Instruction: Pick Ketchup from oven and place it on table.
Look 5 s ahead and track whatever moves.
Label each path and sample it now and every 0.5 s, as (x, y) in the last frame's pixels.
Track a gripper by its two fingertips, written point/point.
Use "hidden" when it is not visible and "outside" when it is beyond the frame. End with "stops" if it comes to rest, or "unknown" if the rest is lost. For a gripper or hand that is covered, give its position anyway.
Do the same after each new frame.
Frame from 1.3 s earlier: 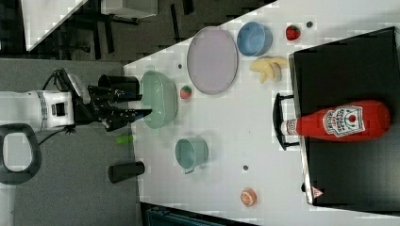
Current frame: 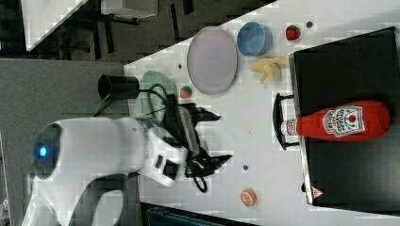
red ketchup bottle: (340, 121) (340, 121) (338, 122) (328, 126) (318, 130) (243, 105) (191, 101) (185, 120) (209, 123) (234, 126) (245, 128)
black robot gripper: (221, 117)/(233, 156) (289, 113)/(295, 156) (338, 111)/(340, 156) (328, 113)/(331, 152) (318, 115)/(322, 147) (237, 93)/(240, 123) (181, 91)/(187, 114) (176, 112)/(186, 125) (201, 114)/(212, 130) (227, 115)/(238, 134) (194, 90)/(211, 109)

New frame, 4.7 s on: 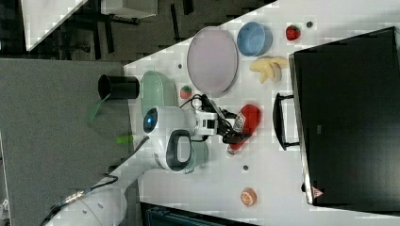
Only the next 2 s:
black robot gripper: (239, 116)/(249, 135) (177, 86)/(194, 106) (143, 83)/(161, 106) (133, 97)/(148, 123) (131, 101)/(145, 129)

